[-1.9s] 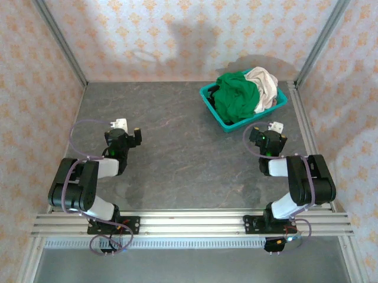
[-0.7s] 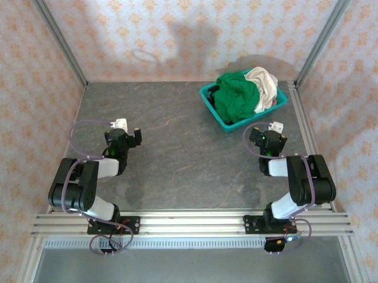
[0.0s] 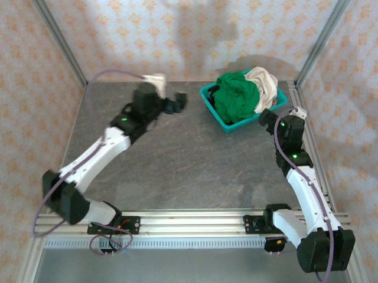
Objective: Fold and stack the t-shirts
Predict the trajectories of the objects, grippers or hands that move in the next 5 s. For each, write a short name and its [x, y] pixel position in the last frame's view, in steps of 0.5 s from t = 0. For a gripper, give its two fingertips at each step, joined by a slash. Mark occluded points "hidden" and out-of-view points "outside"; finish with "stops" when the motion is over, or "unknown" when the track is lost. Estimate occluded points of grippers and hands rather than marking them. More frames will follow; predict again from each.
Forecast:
teal plastic basket: [243, 100] [243, 100] [243, 100] [223, 101] [145, 99] [110, 101] [94, 100] stops
green t-shirt: [236, 97] [236, 97] [235, 97] [215, 98] [136, 97] [102, 100] [85, 99] [86, 99] [88, 95] [89, 92] [122, 94]
cream t-shirt: [262, 88] [262, 88] [261, 88] [240, 88] [153, 80] [117, 82] [98, 83] [97, 85] [97, 87] [97, 88] hidden
black t-shirt: [224, 104] [224, 104] [224, 104] [204, 106] [135, 111] [105, 114] [91, 113] stops
robot's left gripper: [160, 92]/[182, 93] [223, 113]/[238, 127] [226, 119]/[232, 126] [213, 126]/[213, 127] [157, 117]/[158, 117] [128, 118]/[130, 118] [113, 115]/[119, 116] [100, 99]/[121, 96] [99, 96]/[108, 90] [95, 80]/[95, 80] [123, 42]/[123, 42]
robot's right gripper: [268, 112]/[288, 123] [275, 130]/[294, 144] [274, 136]/[292, 149] [273, 137]/[291, 150] [271, 136]/[289, 150] [271, 136]/[289, 150] [269, 135]/[286, 149] [263, 131]/[280, 143] [253, 130]/[270, 139] [252, 129]/[267, 136] [249, 125]/[261, 132]

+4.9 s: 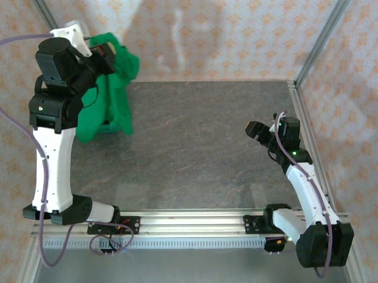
green t-shirt: [105, 87] [191, 120] [194, 139] [194, 139] [194, 139] [187, 140] [186, 141] [184, 143] [185, 142] [191, 132] [199, 110]
robot's left gripper: [107, 47]/[107, 47] [154, 60]/[166, 57] [150, 120]/[168, 115] [174, 122]/[190, 121] [172, 131]/[188, 129] [130, 130]/[148, 124] [123, 146]/[142, 138] [159, 138]/[174, 135] [172, 135]/[174, 135] [153, 113]/[153, 113] [141, 61]/[141, 61]
robot's right gripper: [249, 126]/[262, 133] [248, 122]/[259, 130] [232, 133]/[244, 141] [226, 138]/[237, 143] [233, 140]/[233, 140] [178, 124]/[178, 124] [178, 141]/[192, 138] [198, 162]/[212, 160] [202, 158]/[205, 158] [220, 138]/[220, 138] [248, 79]/[248, 79]

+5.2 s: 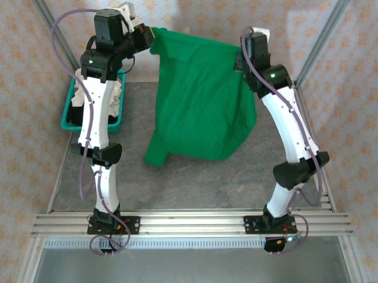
green t-shirt: [203, 97] [201, 86] [209, 135] [212, 137] [208, 137] [202, 137] [206, 135] [215, 133] [207, 131] [202, 128] [200, 128]
robot's left gripper: [148, 32]/[148, 32] [127, 72]/[127, 72] [134, 143]/[141, 139] [175, 142]/[185, 140] [159, 140]/[162, 139] [146, 131]/[149, 130] [145, 129]/[154, 127] [163, 144]/[171, 144] [158, 138]/[158, 138] [146, 131]/[153, 130] [178, 148]/[188, 149]
robot's right gripper: [251, 55]/[251, 55] [257, 83]/[257, 83] [244, 158]/[247, 159] [244, 134]/[257, 138] [241, 126]/[251, 130] [237, 117]/[243, 120] [252, 108]/[252, 108] [253, 105]/[265, 108] [246, 154]/[258, 159] [261, 150]/[261, 150] [264, 147]/[264, 147]

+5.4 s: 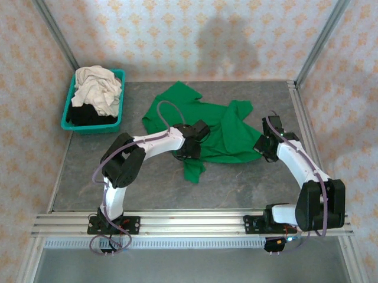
green t-shirt: [200, 128] [200, 128] [200, 129] [197, 139] [194, 145] [193, 145] [192, 145] [192, 145] [192, 145] stops
robot's left gripper: [185, 155]/[194, 156] [188, 151]/[194, 152] [165, 151]/[165, 151] [136, 172]/[140, 171] [156, 127]/[164, 126] [166, 119]/[171, 119] [155, 119]/[160, 117] [165, 105]/[172, 103] [162, 106]/[168, 104] [156, 106]/[162, 103] [148, 102]/[158, 98]
robot's right gripper: [264, 151]/[264, 151] [265, 152]/[265, 152] [269, 152]/[269, 152] [271, 158]/[276, 162] [239, 123]/[251, 129] [239, 141]/[248, 147] [251, 145]/[260, 153] [232, 113]/[243, 119] [245, 118]/[246, 119] [252, 115]/[259, 118] [234, 108]/[242, 112]

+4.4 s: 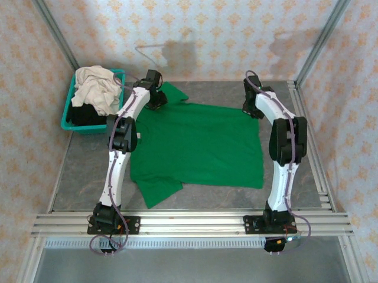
green t-shirt: [192, 144] [191, 142] [191, 141] [191, 141] [191, 141] [191, 141] [191, 141] [191, 139] [191, 135] [191, 130] [192, 125]
robot's left gripper: [157, 106]/[162, 104] [150, 105]/[159, 101] [133, 119]/[148, 114] [129, 180]/[143, 175] [141, 200]/[152, 198] [148, 200]/[149, 200] [154, 188]/[154, 188] [148, 177]/[148, 177] [146, 159]/[146, 159] [144, 142]/[144, 142] [147, 126]/[147, 126]
robot's right gripper: [254, 113]/[256, 115] [237, 111]/[245, 115] [236, 112]/[247, 117] [243, 149]/[261, 159] [248, 171]/[263, 182] [247, 169]/[260, 179] [250, 168]/[262, 179] [255, 175]/[261, 182] [258, 169]/[258, 169] [257, 149]/[257, 149] [253, 138]/[253, 138]

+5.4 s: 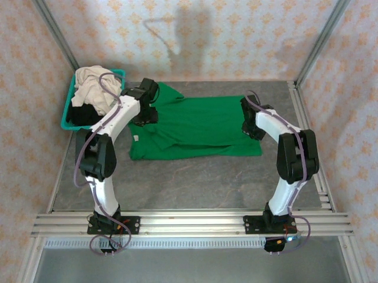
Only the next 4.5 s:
robot's left gripper: [143, 122]/[151, 121] [130, 154]/[141, 150] [138, 154]/[138, 154] [134, 151]/[134, 151] [132, 151]/[132, 151] [129, 151]/[129, 151] [120, 165]/[131, 161] [142, 145]/[153, 143] [154, 147]/[162, 145] [153, 150]/[161, 148]
robot's right gripper: [252, 133]/[257, 136] [241, 143]/[251, 147] [242, 142]/[249, 145] [243, 133]/[250, 136] [245, 144]/[255, 149] [255, 153]/[255, 153] [255, 155]/[264, 160] [241, 136]/[247, 139] [246, 141]/[253, 145] [247, 142]/[254, 146]

